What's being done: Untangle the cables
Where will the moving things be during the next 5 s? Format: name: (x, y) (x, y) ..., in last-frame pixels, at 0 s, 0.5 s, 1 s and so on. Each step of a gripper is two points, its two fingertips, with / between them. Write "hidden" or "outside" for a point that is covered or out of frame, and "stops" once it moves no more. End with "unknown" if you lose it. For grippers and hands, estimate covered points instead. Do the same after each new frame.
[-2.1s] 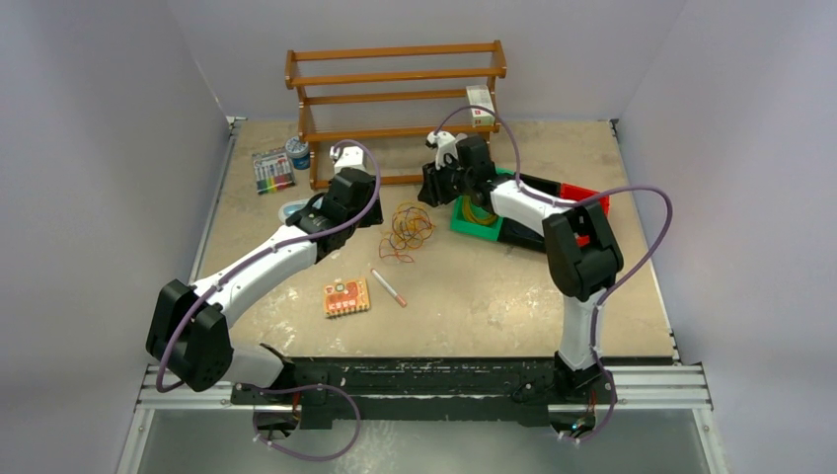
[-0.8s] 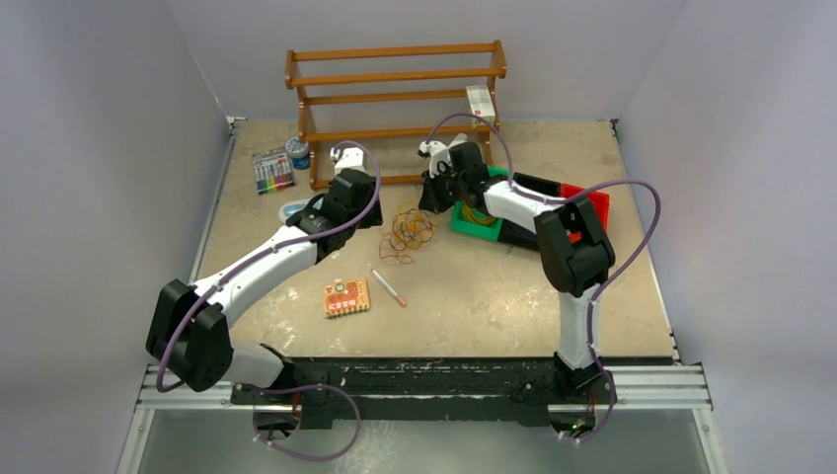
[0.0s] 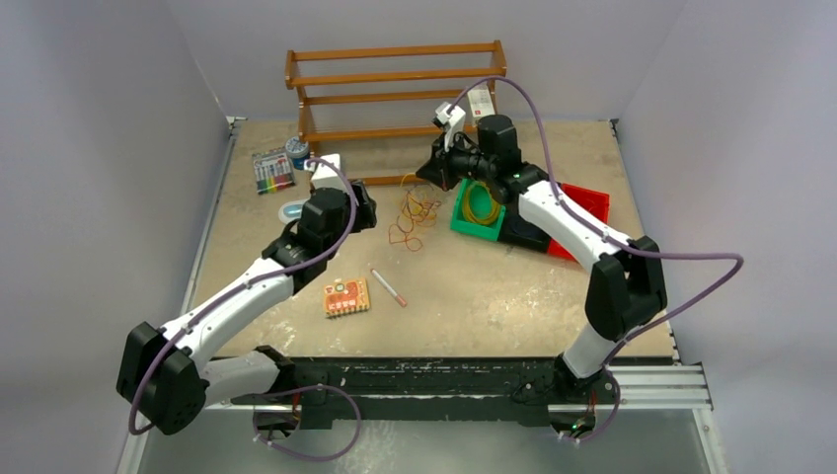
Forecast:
yellow cable: (418, 204) (416, 228) (415, 238) (412, 240) (400, 238) (387, 217) (385, 213) (393, 215) (393, 204) (394, 197) (394, 164)
orange cable: (409, 225) (413, 247) (411, 256) (411, 261) (402, 257) (388, 241) (388, 236) (398, 234) (402, 226) (400, 231) (398, 248)
dark purple cable: (416, 210) (418, 222) (417, 231) (418, 239) (410, 244) (399, 228) (396, 213) (399, 213) (402, 212) (404, 217) (405, 232)
robot's left gripper: (352, 204)/(373, 202) (362, 203)/(384, 211) (380, 204)/(399, 221) (393, 206)/(400, 213) (386, 192)/(387, 193) (378, 169)/(380, 169) (377, 164)/(379, 164) (380, 160)/(381, 160) (379, 162)/(381, 162) (389, 146)/(391, 146) (385, 103)/(387, 103)
robot's right gripper: (416, 173)/(416, 173) (414, 185)/(414, 185) (410, 201)/(410, 201) (408, 205)/(408, 205) (412, 215)/(417, 201) (402, 201)/(412, 182) (408, 208)/(425, 182) (394, 192)/(410, 171) (395, 175)/(413, 162) (379, 181)/(395, 167) (377, 216)/(391, 202)

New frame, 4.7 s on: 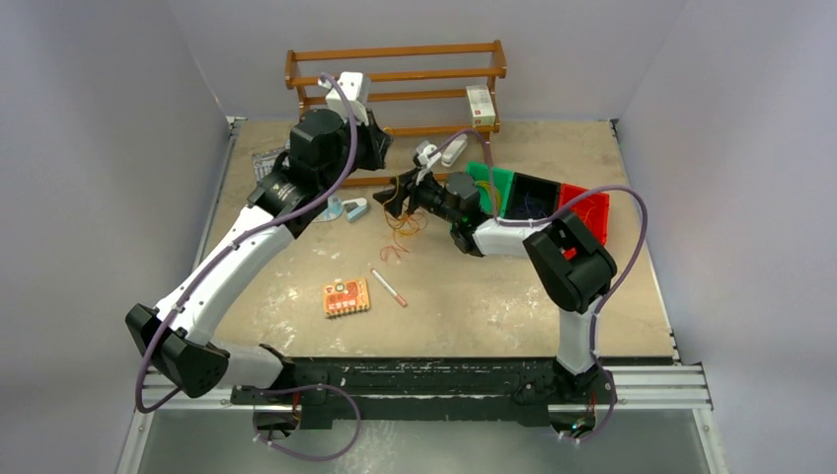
yellow cable: (398, 199) (391, 134) (378, 98) (371, 88) (357, 82) (346, 86) (320, 80) (313, 81) (339, 97) (360, 109) (352, 129)
orange cable: (399, 240) (398, 256) (401, 265) (402, 268) (405, 274) (408, 278) (410, 281) (410, 281) (407, 274) stops
dark purple cable: (407, 223) (404, 240) (406, 250) (407, 255) (409, 265) (412, 266) (414, 271) (412, 274) (410, 265) stops
robot's left gripper: (390, 136)/(391, 137) (374, 64)/(376, 65) outside outside outside outside outside outside outside (334, 9)/(336, 9) (333, 57)/(335, 58)
robot's right gripper: (374, 194)/(389, 180) (380, 236)/(393, 223) (383, 246)/(396, 233) (382, 251)/(396, 237) (382, 258)/(395, 245) (392, 263)/(401, 253) (395, 265)/(405, 255) (395, 241)/(412, 225) (414, 241)/(432, 219) (430, 216)/(453, 193) (426, 214)/(451, 186)

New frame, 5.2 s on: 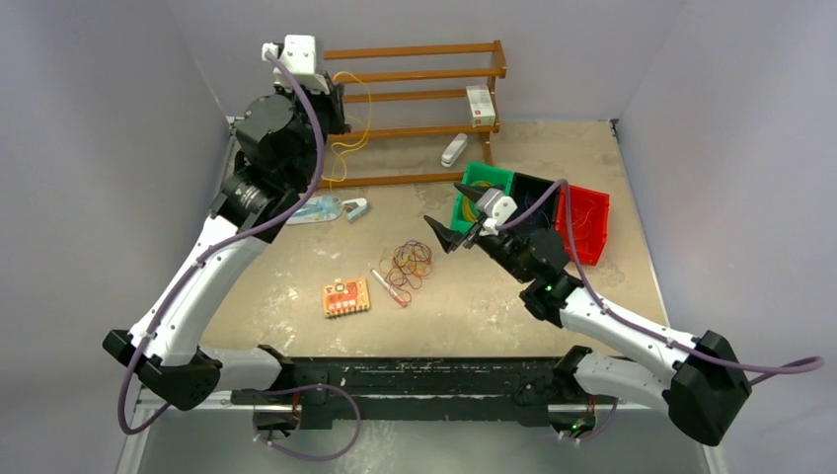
yellow cable: (348, 139) (360, 156) (365, 168) (369, 177) (373, 179) (373, 179) (373, 179) (373, 179) (373, 172) (379, 161) (428, 168)
robot's left gripper: (339, 82)/(342, 82) (348, 106)/(350, 107) (353, 116)/(355, 116) (353, 127)/(355, 127) (359, 130)/(361, 130) (360, 129)/(362, 130) (361, 129)/(363, 130) (361, 129)/(362, 130) (359, 129)/(361, 129) (351, 131)/(353, 131) (397, 146)/(398, 146)
robot's right gripper: (425, 214)/(453, 184) (442, 201)/(466, 178) (448, 213)/(470, 190) (449, 213)/(472, 189) (451, 215)/(475, 190) (429, 226)/(447, 198) (386, 240)/(396, 213) (380, 242)/(387, 219) (386, 230)/(386, 230) (395, 188)/(395, 188) (453, 165)/(453, 165)

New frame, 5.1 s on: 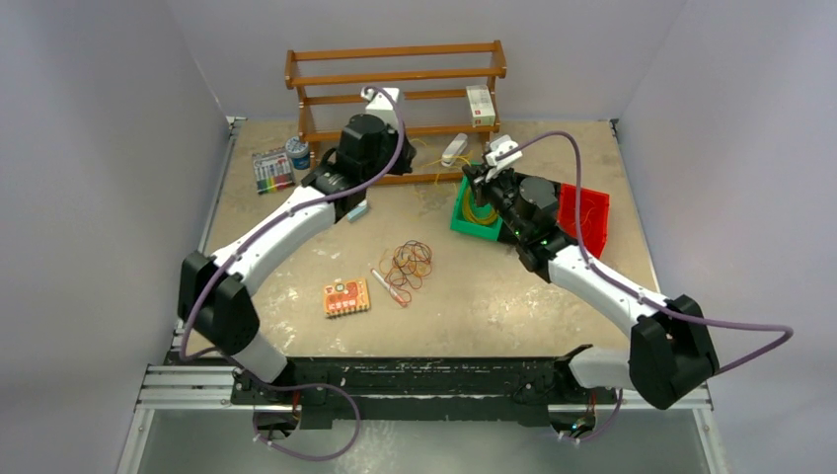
yellow cable: (445, 172) (476, 187) (486, 192) (484, 194) (479, 199) stops
robot's left gripper: (415, 150)/(416, 151) (491, 135)/(493, 136) (508, 147)/(509, 147) (488, 153)/(490, 154) (464, 172)/(466, 172) (463, 175)/(464, 176) (464, 172)/(465, 173) (464, 174)/(465, 174) (473, 178)/(474, 178) (474, 188)/(481, 191) (466, 165)/(487, 172)
robot's right gripper: (464, 166)/(464, 166) (492, 168)/(492, 168) (518, 173)/(518, 173) (507, 173)/(507, 173) (480, 174)/(480, 174) (478, 184)/(478, 184) (477, 179)/(488, 176) (482, 186)/(500, 182) (504, 181)/(525, 177) (507, 186)/(528, 183) (504, 192)/(525, 189)

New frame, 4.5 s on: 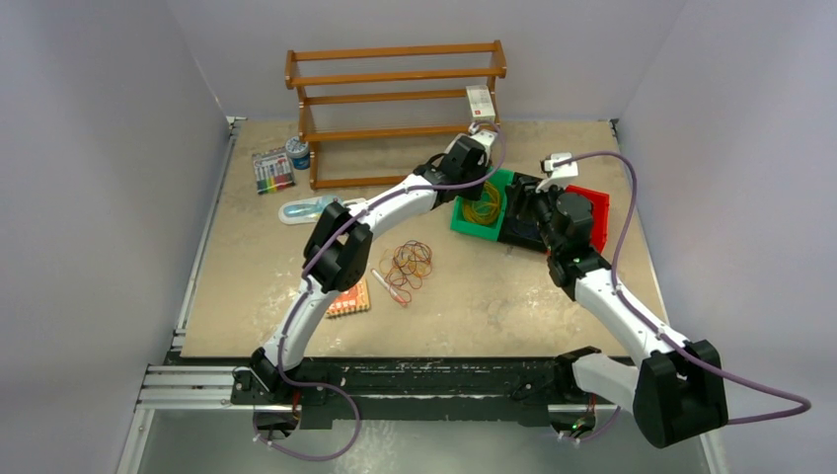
robot's left gripper: (474, 188)/(481, 191) (466, 164)/(487, 171) (406, 176)/(430, 181) (357, 169)/(384, 173) (355, 176)/(381, 181) stops
robot's right gripper: (507, 186)/(528, 183) (504, 192)/(525, 189) (487, 190)/(504, 179) (482, 198)/(495, 183) (483, 203)/(491, 186) (477, 208)/(484, 191) (482, 210)/(485, 202) (478, 193)/(478, 193) (476, 204)/(476, 204) (479, 206)/(479, 206) (471, 211)/(472, 209)

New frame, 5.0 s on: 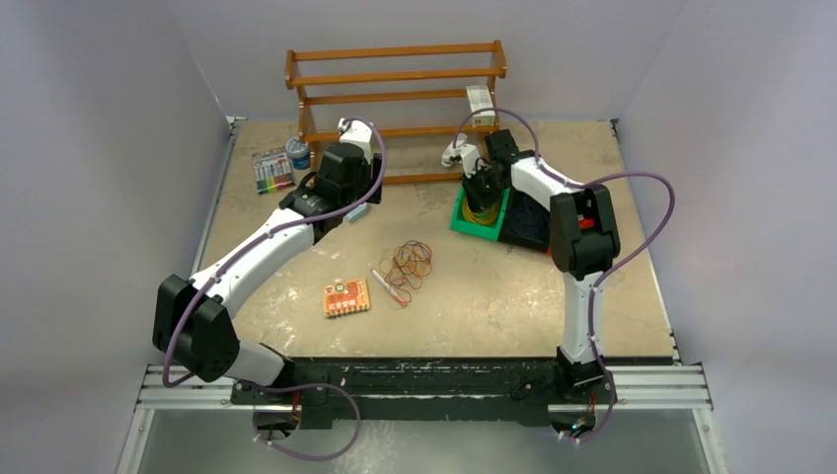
robot's left gripper: (351, 179)/(377, 183) (351, 179)/(377, 183) (350, 179)/(376, 183) (350, 179)/(376, 183) (350, 179)/(376, 183) (350, 179)/(376, 183) (348, 179)/(376, 182) (348, 189)/(379, 188) (364, 209)/(391, 207) (372, 214)/(395, 212) (376, 214)/(398, 212)
robot's right gripper: (470, 211)/(472, 209) (473, 199)/(483, 190) (480, 186)/(493, 175) (488, 184)/(499, 178) (494, 188)/(498, 186) (492, 193)/(492, 193) (485, 189)/(497, 183) (497, 163)/(514, 157) (484, 179)/(511, 173) (426, 229)/(437, 225) (421, 237)/(429, 235)

